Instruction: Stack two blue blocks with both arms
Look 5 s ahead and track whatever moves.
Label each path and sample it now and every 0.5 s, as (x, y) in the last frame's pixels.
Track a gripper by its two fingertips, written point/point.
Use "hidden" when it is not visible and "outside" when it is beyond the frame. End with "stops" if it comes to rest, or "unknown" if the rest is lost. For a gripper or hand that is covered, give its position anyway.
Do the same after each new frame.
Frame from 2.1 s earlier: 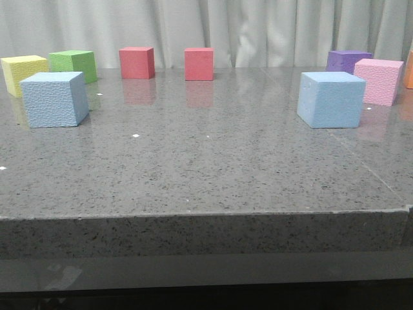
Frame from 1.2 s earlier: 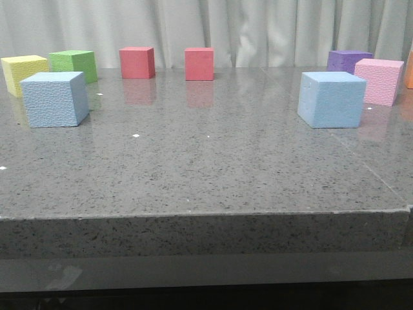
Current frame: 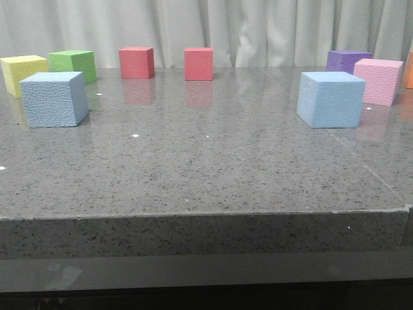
light blue foam block: (331, 99) (331, 99) (331, 99) (331, 99) (331, 99) (331, 99) (331, 98) (287, 74) (228, 57) (209, 98) (202, 113)
robot's right gripper: outside outside outside outside outside (302, 32)/(348, 39) (292, 81)/(333, 85) (272, 32)/(305, 34) (193, 54)/(205, 42) (179, 95)/(184, 80) (173, 59)/(186, 48)

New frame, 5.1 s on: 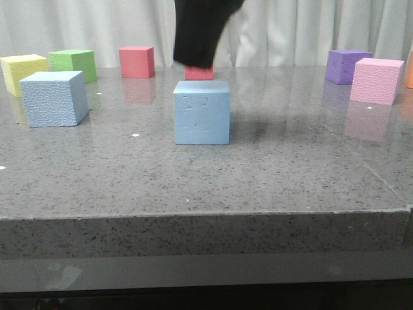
light blue foam block: (55, 99) (55, 99) (55, 99) (55, 99) (55, 99) (55, 99) (55, 99) (55, 99) (66, 94) (117, 72) (167, 50)
robot's left gripper: outside outside outside outside outside outside outside (39, 40)/(84, 40) (56, 74)/(91, 73) (94, 6)/(121, 9) outside
robot's right gripper: (168, 34)/(188, 28) outside outside outside stops

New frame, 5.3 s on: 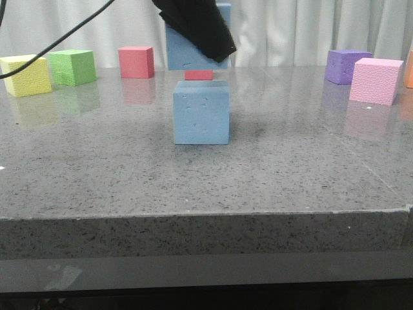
light blue foam block: (197, 36) (205, 61) stops
robot's left gripper: outside/(221, 5) (223, 22)/(229, 33) (222, 9)/(229, 21) outside outside outside outside outside outside outside outside

